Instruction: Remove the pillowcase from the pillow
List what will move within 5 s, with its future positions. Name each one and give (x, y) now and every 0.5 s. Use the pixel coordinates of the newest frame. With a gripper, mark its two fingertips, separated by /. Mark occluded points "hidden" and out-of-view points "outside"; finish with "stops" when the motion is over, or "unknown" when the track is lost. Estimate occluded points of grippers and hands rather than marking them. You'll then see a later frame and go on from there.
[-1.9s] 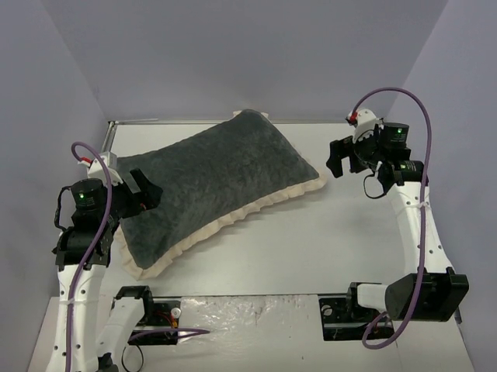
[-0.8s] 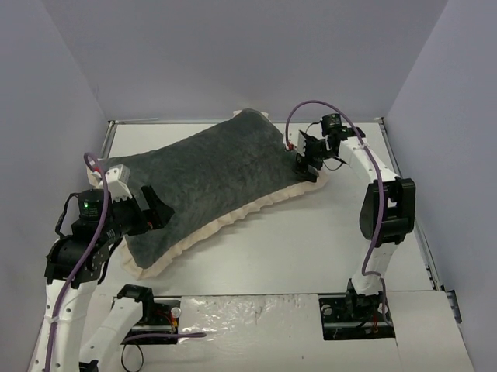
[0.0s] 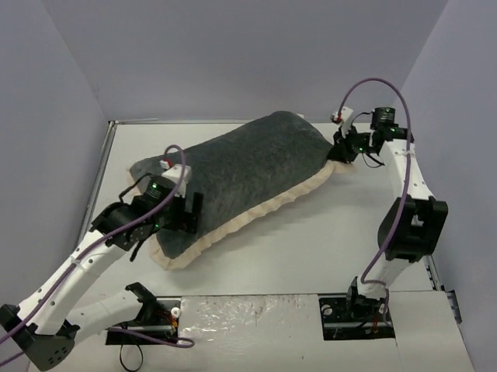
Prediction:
ruffled grey and white pillowcase: (233, 181) (259, 176) (262, 175) (265, 172) (280, 193) (269, 193) (269, 179) (267, 173) (267, 172) (264, 178) (272, 192)
robot's left gripper: (173, 214)/(201, 221) (214, 208)/(235, 228) (215, 211)/(229, 231) (220, 204)/(221, 204) (207, 168)/(207, 169) (208, 156)/(209, 156) (196, 122)/(221, 119) (181, 174)/(206, 169) (189, 161)/(211, 154) (193, 170)/(194, 170) (216, 206)/(216, 206)
robot's right gripper: (327, 155)/(327, 155) (362, 171)/(362, 171) (361, 170)/(361, 170) (363, 166)/(363, 166) (373, 127)/(373, 127) (339, 137)/(343, 136) (325, 122)/(349, 111) (287, 157)/(306, 143) (279, 161)/(299, 148) (269, 168)/(288, 151) (222, 185)/(240, 167)

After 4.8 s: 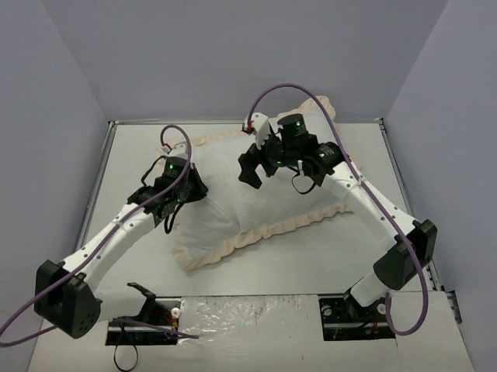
ruffled grey and white pillowcase: (262, 183) (272, 193) (272, 192) (274, 187) (284, 182) (287, 183) (287, 183) (287, 182) (287, 179) (289, 173) (289, 173)
white pillow: hidden hidden hidden (278, 182) (290, 176) (292, 176) (293, 177) (294, 175) (295, 171) (298, 164) (300, 164)
robot's left gripper: (207, 189)/(207, 189) (208, 207)/(208, 207) (201, 216)/(201, 216) (202, 226)/(202, 226) (216, 221)/(216, 221) (226, 225)/(226, 225) (222, 224)/(222, 224) (217, 226)/(217, 226) (217, 227)/(217, 227) (225, 217)/(225, 217) (247, 221)/(247, 221)
robot's right gripper: (240, 178)/(255, 156) (213, 198)/(230, 178) (214, 204)/(231, 185) (229, 184)/(230, 183) (255, 173)/(255, 173) (247, 184)/(251, 161) (236, 209)/(246, 185) (227, 210)/(245, 190) (238, 198)/(239, 197) (248, 177)/(249, 176) (244, 179)/(245, 178)

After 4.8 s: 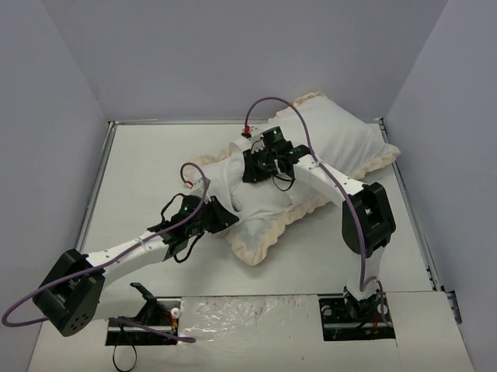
ruffled grey and white pillowcase: (289, 173) (289, 173) (287, 174) (287, 175) (288, 176) (290, 179) (294, 182) stops
white pillow: (300, 164) (301, 164) (301, 164) (301, 164) (301, 166) (298, 172) stops
robot's left gripper: (239, 219)/(239, 219) (249, 230)/(249, 230) (247, 238)/(247, 238) (247, 248)/(247, 248) (230, 235)/(230, 235) (222, 220)/(223, 220) (212, 203)/(227, 197) (223, 200)/(239, 197) (219, 193)/(223, 193) (217, 191)/(217, 191) (217, 197)/(230, 195)
robot's right gripper: (245, 180)/(246, 179) (244, 176)/(246, 176) (248, 174)/(249, 174) (251, 172)/(252, 172) (251, 169)/(252, 169) (261, 194)/(261, 194) (261, 194)/(261, 194) (258, 192)/(258, 192) (259, 193)/(259, 193) stops

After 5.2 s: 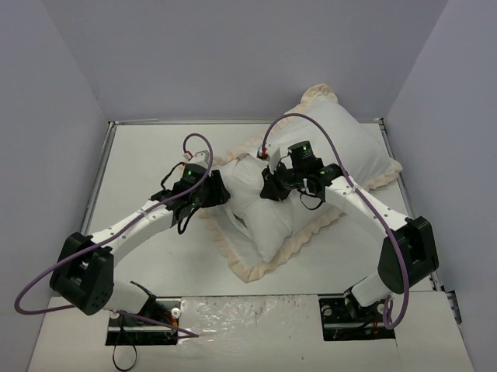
white pillow: (300, 175) (299, 175) (298, 175) (298, 175) (296, 174) (288, 171) (286, 174) (286, 174) (286, 172) stops
robot's left gripper: (220, 197)/(229, 195) (214, 192)/(214, 192) (199, 197)/(199, 197) (195, 192)/(195, 192) (198, 182)/(209, 175) (170, 173)/(184, 161) (223, 202)/(236, 189) (219, 209)/(232, 195) (223, 224)/(238, 211) (229, 215)/(243, 202) (222, 204)/(234, 192)
robot's right gripper: (261, 196)/(261, 196) (264, 196)/(264, 196) (274, 199)/(274, 199) (279, 201)/(279, 201) (266, 197)/(266, 197) (254, 173)/(254, 173) (246, 175)/(252, 162) (285, 162)/(297, 146) (299, 167)/(312, 154) (293, 188)/(305, 175) (289, 192)/(299, 180)

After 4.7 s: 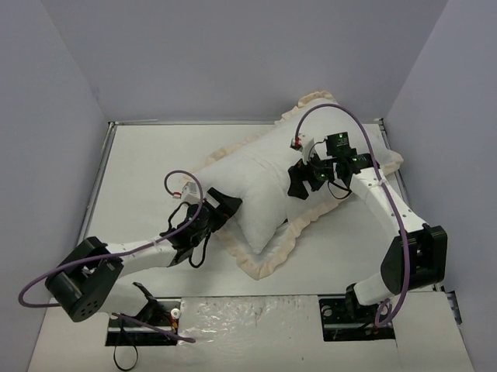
ruffled grey and white pillowcase: (294, 178) (294, 178) (294, 178) (289, 176) (278, 173) (267, 169) (260, 173) (259, 175) (257, 175) (264, 185) (275, 189)
white pillow: (290, 170) (289, 170) (290, 169) (284, 168) (267, 164) (250, 161) (240, 165) (239, 166) (236, 167) (229, 174) (246, 184)
robot's left gripper: (227, 211)/(241, 199) (219, 214)/(232, 202) (224, 213)/(238, 200) (234, 208)/(246, 196) (240, 197)/(240, 197) (188, 167)/(189, 166) (171, 180)/(172, 178) (171, 182)/(172, 180) (168, 184)/(168, 183) (145, 180)/(145, 178) (138, 189)/(143, 179)
robot's right gripper: (288, 193)/(299, 181) (286, 184)/(294, 171) (266, 190)/(268, 183) (264, 194)/(265, 194) (262, 197)/(262, 196) (304, 152)/(318, 138) (337, 196)/(353, 186) (338, 195)/(349, 185) (338, 186)/(338, 186) (364, 189)/(364, 189) (364, 205)/(374, 199)

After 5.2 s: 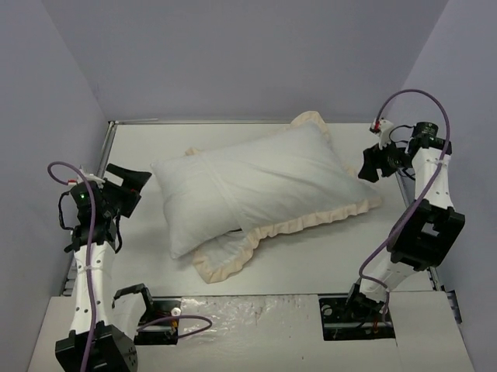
ruffled grey and white pillowcase: (280, 191) (280, 191) (280, 191) (279, 194) (275, 202) (271, 207) (269, 206) (271, 204) (278, 208) (276, 210) (269, 212)
white pillow: (253, 188) (253, 188) (253, 188) (253, 190) (249, 201) (246, 208) (243, 206) (239, 204) (237, 207) (235, 207) (231, 204)
robot's left gripper: (140, 195)/(149, 174) (158, 189)/(170, 169) (165, 188)/(178, 168) (172, 182)/(185, 164) (157, 179)/(170, 162) (155, 185)/(167, 169) (150, 174)/(151, 173) (144, 174)/(145, 173) (143, 177)/(143, 176) (140, 176)/(140, 176) (126, 163)/(141, 145)
robot's right gripper: (359, 176)/(370, 168) (319, 121)/(341, 125) (310, 121)/(326, 134) (307, 136)/(307, 136) (316, 127)/(317, 127) (311, 144)/(311, 144) (318, 140)/(318, 140) (349, 147)/(349, 147) (366, 158)/(366, 158) (372, 164)/(372, 164) (345, 165)/(363, 160)

